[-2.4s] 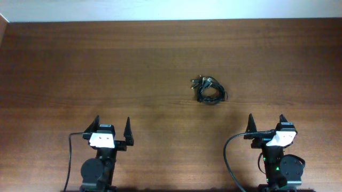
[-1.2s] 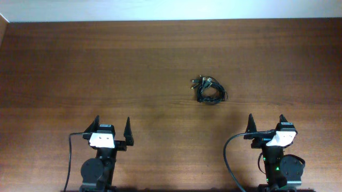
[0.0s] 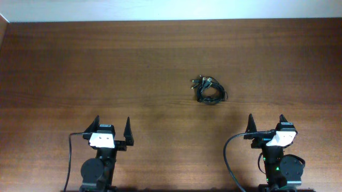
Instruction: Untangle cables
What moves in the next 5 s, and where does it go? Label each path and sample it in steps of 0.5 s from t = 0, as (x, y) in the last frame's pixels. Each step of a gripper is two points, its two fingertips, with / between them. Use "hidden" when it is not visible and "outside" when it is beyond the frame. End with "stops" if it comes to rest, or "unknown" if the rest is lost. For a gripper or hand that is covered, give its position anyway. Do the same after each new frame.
robot's left gripper: (98, 117)/(127, 118) (88, 108)/(121, 111) (53, 107)/(101, 118) (104, 67)/(135, 70) (134, 85)/(134, 85) (137, 90)/(138, 90) (128, 101)/(150, 98) (140, 103)/(140, 103) (140, 103)/(142, 103) stops
robot's right gripper: (251, 115)/(280, 116) (252, 115)/(280, 116) (252, 115)/(280, 116) (252, 115)/(280, 116) (252, 115)/(280, 116) (252, 115)/(280, 116) (252, 115)/(280, 116) (242, 117)/(268, 114) (247, 115)/(272, 110) (228, 104)/(238, 110) (222, 97)/(226, 100)

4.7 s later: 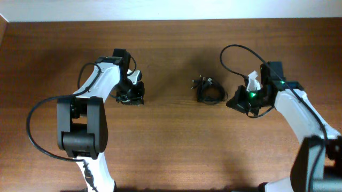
black cable bundle: (209, 90) (208, 90) (207, 90) (206, 89) (205, 89) (204, 89) (195, 93) (182, 99) (180, 100) (177, 101) (169, 103)
robot's right gripper: (227, 104)/(227, 104) (219, 94)/(226, 99) (208, 98)/(213, 101) (206, 107)/(213, 110) (194, 95)/(204, 99) (192, 94)/(199, 99) (190, 96)/(193, 100) (179, 110)/(180, 111) (175, 111)/(183, 114) (180, 109)/(185, 111) (172, 115)/(172, 115)

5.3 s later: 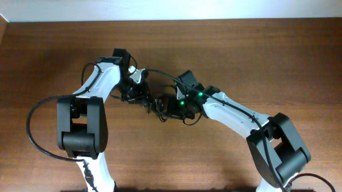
robot's right gripper: (167, 115)/(167, 115) (162, 107)/(162, 107) (162, 105)/(162, 105) (161, 110)/(171, 113) (159, 112)/(170, 114) (160, 118)/(164, 118) (159, 119)/(159, 119) (159, 118)/(159, 118) (173, 114)/(178, 115) (161, 121)/(173, 122) (144, 124)/(159, 125)

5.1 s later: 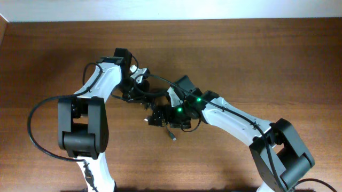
black cable bundle: (161, 108) (160, 109) (159, 110) (158, 111) (157, 112) (160, 113) (165, 117) stops
robot's left gripper: (150, 101)/(151, 101) (149, 101)/(151, 101) (149, 101)/(151, 101) (149, 101)/(151, 101) (149, 101)/(151, 101) (150, 101)/(151, 101) (150, 101)/(151, 101) (148, 101)/(153, 101) (161, 117)/(170, 118) (143, 104)/(155, 105) (147, 112)/(155, 113)
robot's right gripper: (149, 123)/(169, 126) (148, 120)/(169, 120) (124, 141)/(145, 134) (142, 126)/(160, 126) (142, 127)/(159, 126) (152, 123)/(152, 123) (162, 133)/(167, 134) (171, 121)/(184, 125) (180, 104)/(195, 106) (177, 102)/(193, 102) (169, 107)/(185, 104)

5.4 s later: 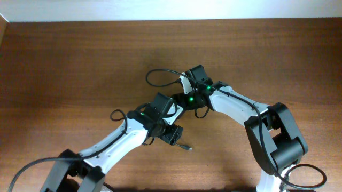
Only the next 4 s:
black cable bundle: (165, 117) (165, 116) (163, 115) (161, 114) (160, 113) (161, 112) stops
robot's left gripper: (165, 126)/(180, 135) (163, 128)/(175, 134) (156, 133)/(159, 134) (127, 126)/(142, 133) (143, 117)/(160, 123) (157, 123)/(159, 124) (135, 127)/(142, 127) (130, 102)/(142, 102) (151, 98)/(151, 98)
robot's right gripper: (170, 106)/(186, 103) (171, 105)/(187, 99) (174, 107)/(182, 104) (173, 108)/(182, 104) (173, 108)/(182, 104) (173, 107)/(182, 104) (173, 107)/(182, 104) (167, 112)/(180, 108) (188, 98)/(208, 102)

